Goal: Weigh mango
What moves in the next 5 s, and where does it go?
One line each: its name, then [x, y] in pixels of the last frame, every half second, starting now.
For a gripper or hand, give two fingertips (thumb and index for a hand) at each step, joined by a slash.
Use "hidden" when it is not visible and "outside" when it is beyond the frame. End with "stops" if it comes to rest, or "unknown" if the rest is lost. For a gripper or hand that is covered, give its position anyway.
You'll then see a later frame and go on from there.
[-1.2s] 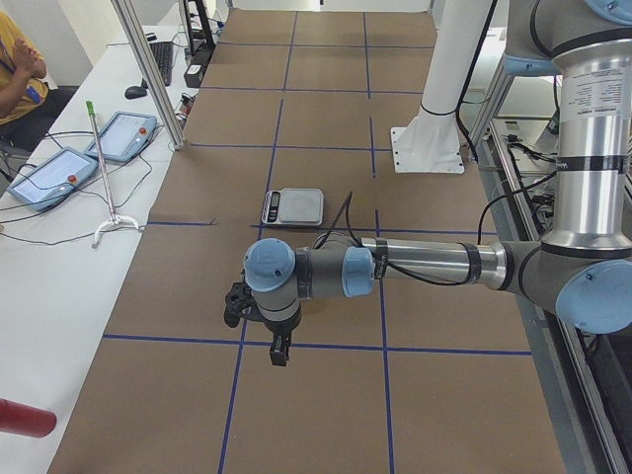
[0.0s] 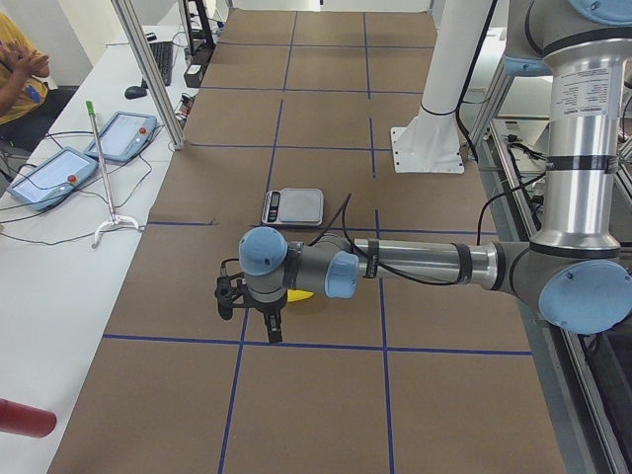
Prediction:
yellow mango: [298, 289] [298, 289] [298, 289] [298, 289] [292, 268] [286, 241] [291, 220] [295, 201] stops
black robot gripper: [275, 342]/[278, 319] [283, 324]/[285, 303] [291, 306]/[292, 287] [296, 302]/[297, 284] [294, 279]/[294, 263] [290, 251]/[290, 236] [294, 230]/[294, 216] [297, 209]/[297, 196] [295, 210]/[295, 196] [293, 228]/[294, 212] [292, 286]/[292, 266]
human hand on the left: [7, 47]/[15, 40] [12, 47]/[21, 41] [18, 47]/[28, 41] stops

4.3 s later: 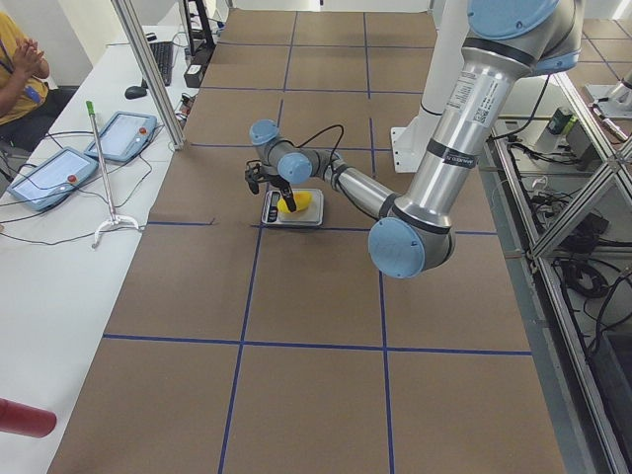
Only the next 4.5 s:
black robot gripper: [293, 210]/[294, 196] [292, 268]/[293, 249] [291, 325]/[292, 303] [290, 376]/[291, 351] [299, 379]/[299, 353] [299, 374]/[299, 348] [299, 368]/[299, 343] stops
human hand on the right: [29, 47]/[36, 41] [29, 47]/[36, 41] [29, 47]/[36, 40] [29, 46]/[35, 39] [28, 45]/[35, 39] [28, 46]/[35, 40] [28, 47]/[35, 42] [28, 49]/[35, 44] [31, 52]/[39, 48] [34, 55]/[42, 52]

